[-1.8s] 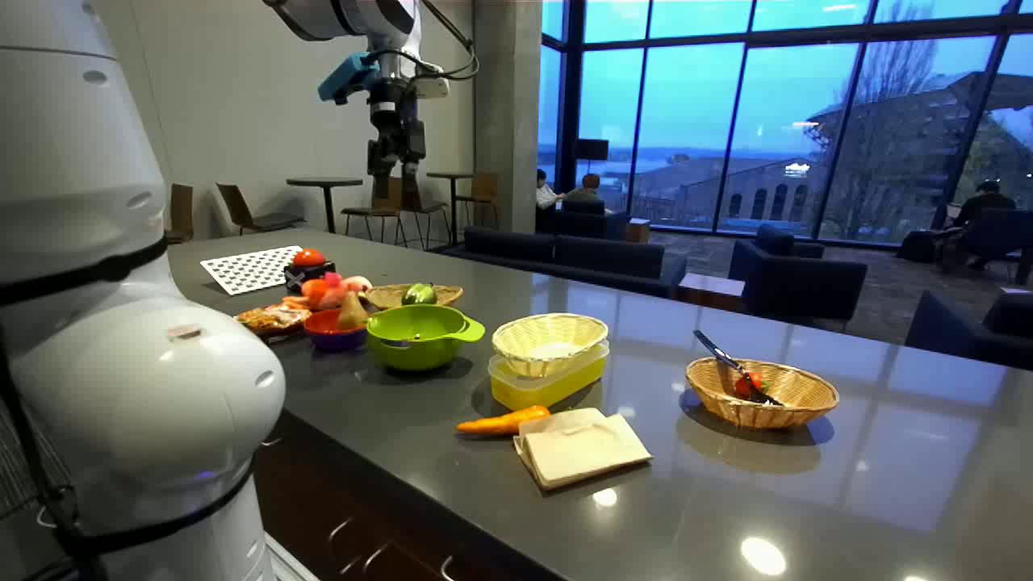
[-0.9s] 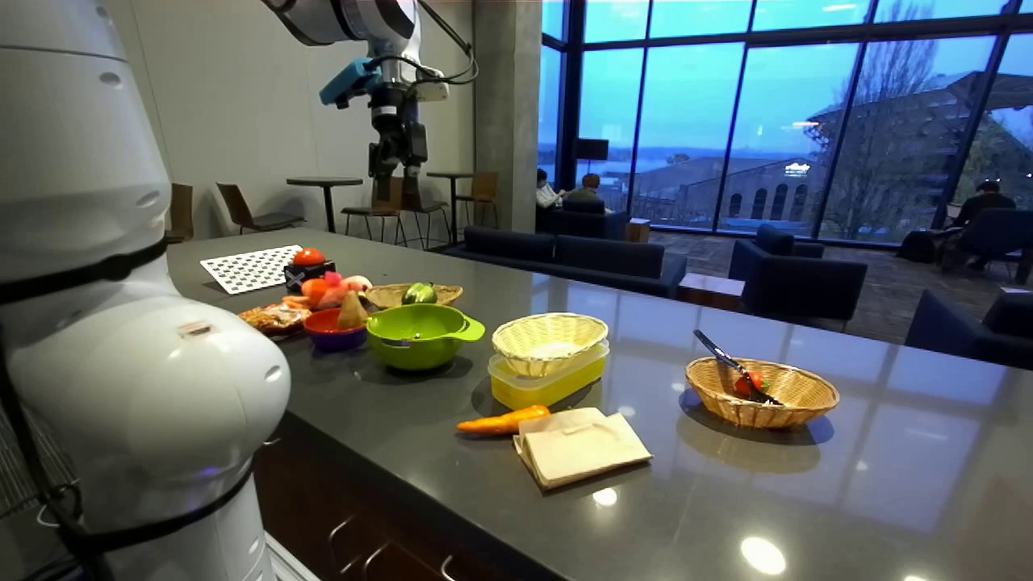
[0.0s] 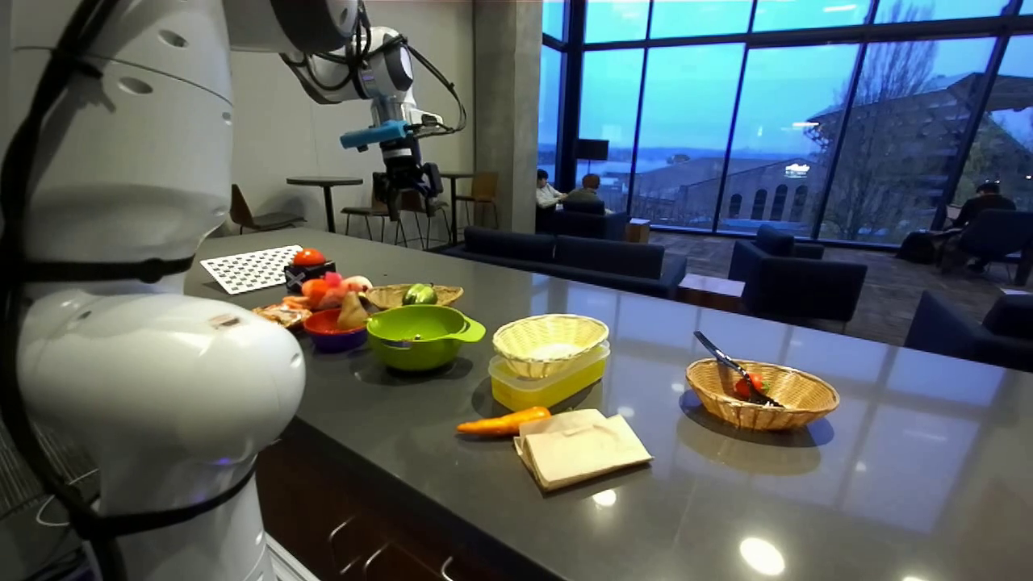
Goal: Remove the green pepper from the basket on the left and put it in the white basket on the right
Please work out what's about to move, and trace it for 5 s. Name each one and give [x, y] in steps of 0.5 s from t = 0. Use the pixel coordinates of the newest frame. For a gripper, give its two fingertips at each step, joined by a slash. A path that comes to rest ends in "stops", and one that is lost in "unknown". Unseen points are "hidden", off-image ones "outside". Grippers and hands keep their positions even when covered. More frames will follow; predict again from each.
gripper: [430, 217]/[396, 221] [427, 221]/[391, 223] [431, 236]/[395, 234] [433, 235]/[396, 234] [431, 240]/[395, 238] [429, 260]/[395, 254] [424, 270]/[391, 261] [428, 281]/[396, 271] [429, 293]/[398, 282] [435, 300]/[404, 289] [440, 300]/[409, 291]

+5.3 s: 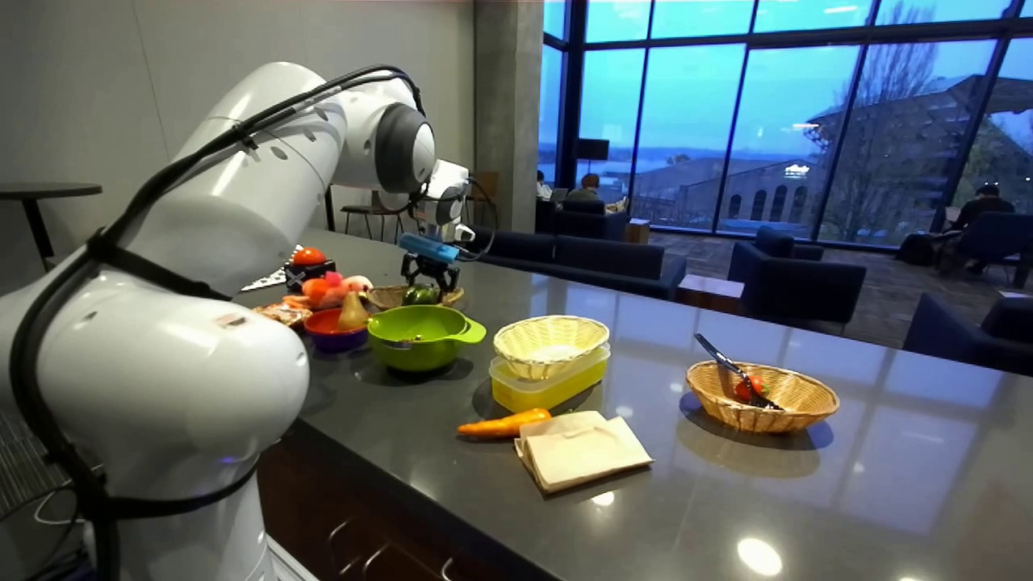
green bell pepper: [420, 299] [420, 299] [418, 299] [411, 299] [406, 300] [406, 299] [406, 297] [398, 279] [387, 256] [383, 245] [392, 245]
gripper: [438, 301]/[412, 292] [440, 300]/[410, 291] [437, 301]/[407, 290] [429, 299]/[400, 288] [424, 305]/[395, 294] [424, 309]/[396, 300] [425, 307]/[396, 298] [418, 289]/[391, 279] [406, 265]/[381, 256] [401, 254]/[380, 246] [408, 254]/[393, 243]

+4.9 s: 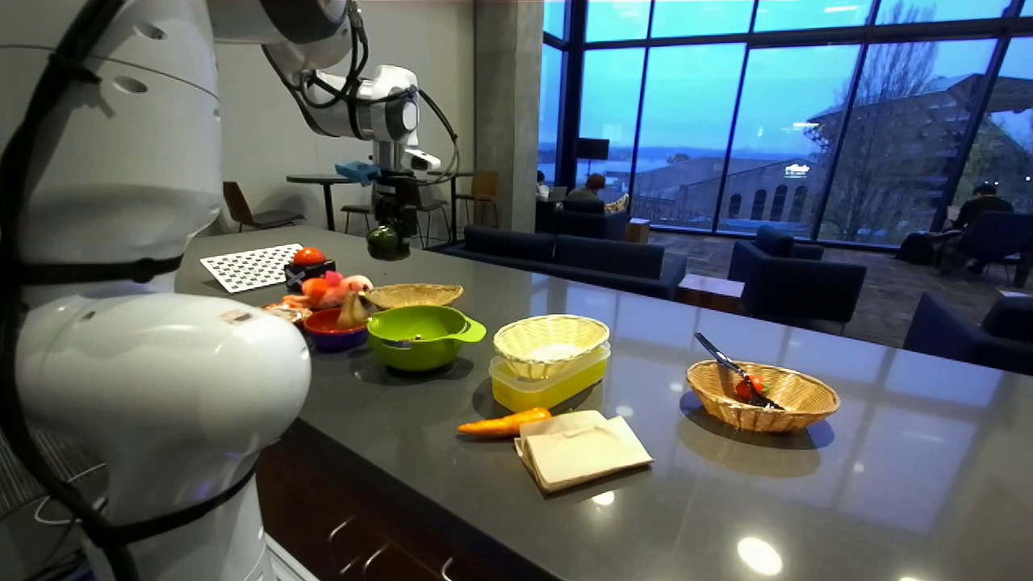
green bell pepper: [386, 244] [407, 247] [412, 249] [409, 246] [409, 245] [423, 248] [444, 252] [480, 264] [514, 280] [530, 306] [537, 322]
gripper: [404, 253]/[387, 243] [423, 261]/[414, 245] [424, 263]/[421, 246] [420, 259]/[419, 242] [420, 261]/[419, 244] [427, 267]/[431, 253] [441, 269]/[454, 257] [473, 281]/[494, 267] [509, 300]/[534, 282] [519, 326]/[545, 309] [524, 342]/[551, 325]

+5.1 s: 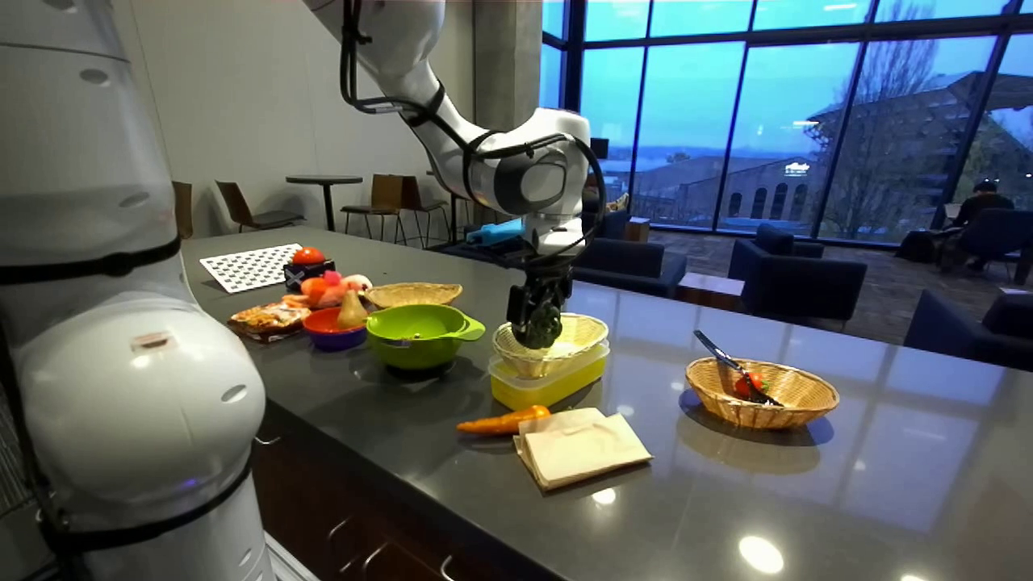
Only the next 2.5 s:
gripper: [525, 343]/[552, 325] [529, 353]/[555, 335] [532, 352]/[560, 333] [534, 340]/[561, 320] [501, 306]/[527, 290] [456, 284]/[480, 271]

